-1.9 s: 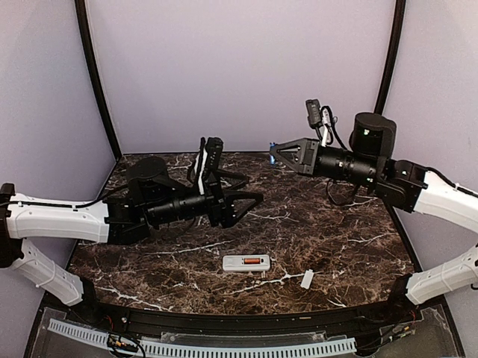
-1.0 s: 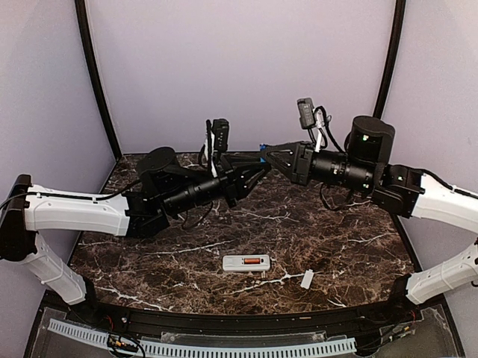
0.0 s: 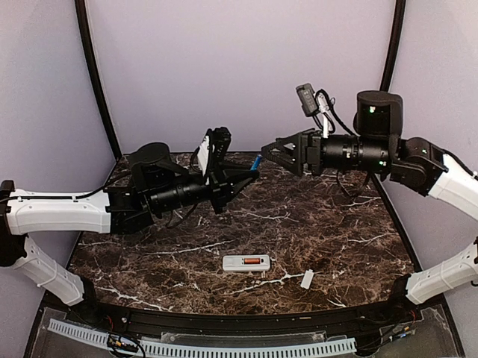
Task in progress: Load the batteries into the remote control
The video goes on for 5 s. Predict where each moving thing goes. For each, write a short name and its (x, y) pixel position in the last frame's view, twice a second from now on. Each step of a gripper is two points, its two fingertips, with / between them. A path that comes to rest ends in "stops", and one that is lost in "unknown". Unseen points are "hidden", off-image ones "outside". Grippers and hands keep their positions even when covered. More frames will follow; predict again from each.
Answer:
blue battery: (255, 164) (251, 175) (247, 184) (255, 195) (263, 206) (275, 224) (270, 238) (267, 250) (259, 260) stops
robot's left gripper: (256, 171)/(257, 174) (249, 185)/(251, 188) (248, 187)/(250, 190) (248, 187)/(250, 190) (245, 184)/(252, 202) (238, 233)/(240, 266) (227, 255)/(227, 284) (229, 256)/(230, 283) (229, 251)/(231, 277) stops
robot's right gripper: (262, 150)/(275, 145) (255, 178)/(266, 176) (251, 185)/(259, 184) (251, 183)/(255, 182) (254, 186)/(255, 186) (280, 224)/(281, 224) (275, 238)/(276, 238) (269, 248)/(270, 248) (259, 262)/(260, 262) (256, 257)/(257, 257) (258, 260)/(259, 260)

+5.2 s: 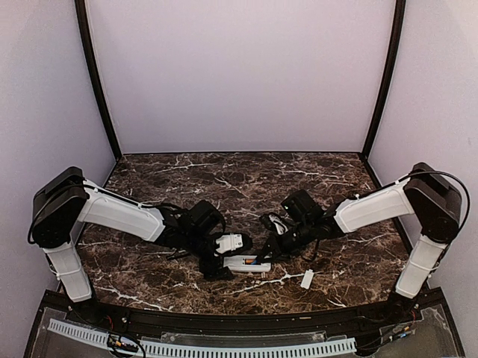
robot's left gripper: (230, 255)/(233, 279) (240, 251)/(245, 269) (248, 256)/(251, 265) (247, 258)/(249, 266) (247, 258)/(248, 266) (245, 257)/(247, 267) (238, 243)/(241, 269) (227, 244)/(228, 268) (226, 247)/(228, 270) (228, 251)/(229, 273) (231, 254)/(232, 273)

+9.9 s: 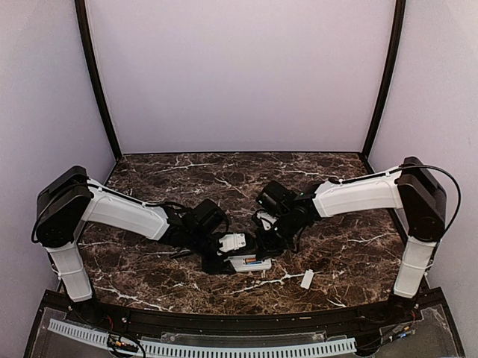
robot's left gripper: (232, 259)/(234, 273) (232, 259)/(234, 273) (232, 259)/(234, 273) (233, 256)/(235, 274) (231, 245)/(235, 270) (230, 236)/(235, 263) (223, 231)/(229, 258) (222, 232)/(229, 259) (222, 231)/(228, 258) (222, 234)/(229, 261) (223, 235)/(229, 262)
robot's right gripper: (257, 258)/(257, 258) (258, 260)/(258, 260) (257, 261)/(257, 261) (275, 228)/(283, 228) (312, 259)/(329, 254) (291, 254)/(305, 242) (306, 275)/(311, 259) (310, 273)/(311, 267) (311, 272)/(312, 267) (313, 273)/(315, 265) (315, 272)/(316, 267)

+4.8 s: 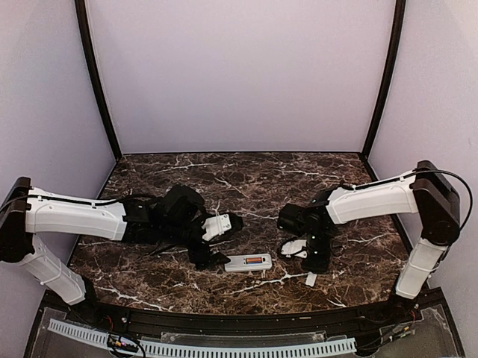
white battery cover: (311, 277) (311, 277) (311, 277) (311, 275) (296, 245) (286, 234) (281, 231) (278, 226) (278, 221) (277, 217) (273, 215)
robot's left gripper: (223, 235)/(229, 262) (223, 235)/(229, 263) (222, 234)/(228, 262) (223, 229)/(230, 257) (241, 225)/(252, 241) (259, 234)/(272, 240) (269, 231)/(277, 234) (264, 226)/(273, 231) (267, 221)/(274, 225) (267, 219)/(274, 222) (272, 220)/(272, 221)
robot's right gripper: (315, 272)/(316, 267) (314, 271)/(315, 267) (313, 268)/(313, 268) (313, 264)/(313, 264) (302, 234)/(302, 234) (287, 226)/(287, 226) (287, 222)/(287, 222) (286, 219)/(286, 219) (285, 218)/(285, 218) (285, 209)/(285, 209) (282, 210)/(286, 207)

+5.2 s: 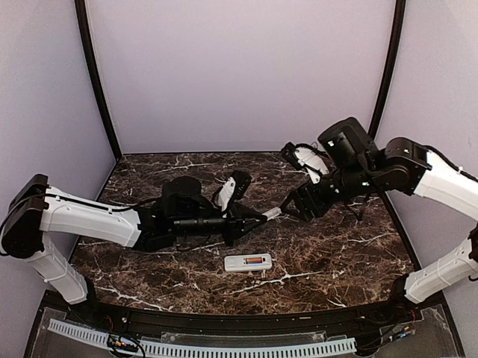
white battery cover: (270, 214) (257, 218) (251, 221) (253, 223) (254, 224) (255, 223) (264, 223) (267, 241) (258, 254) (253, 257) (252, 259)
robot's left gripper: (265, 219)/(266, 219) (247, 222)/(247, 223) (245, 221)/(245, 222) (246, 222)/(246, 222) (248, 223)/(248, 223) (250, 215)/(248, 230) (227, 195)/(237, 231) (196, 231)/(217, 239) (190, 234)/(211, 237) stops
robot's right gripper: (282, 207)/(299, 194) (300, 194)/(302, 167) (255, 228)/(259, 199) (254, 238)/(253, 211) (253, 231)/(252, 222) (257, 230)/(256, 223) (274, 218)/(274, 212) (271, 247)/(271, 241) (258, 253)/(257, 248) (257, 260)/(256, 254) (256, 262)/(255, 256)

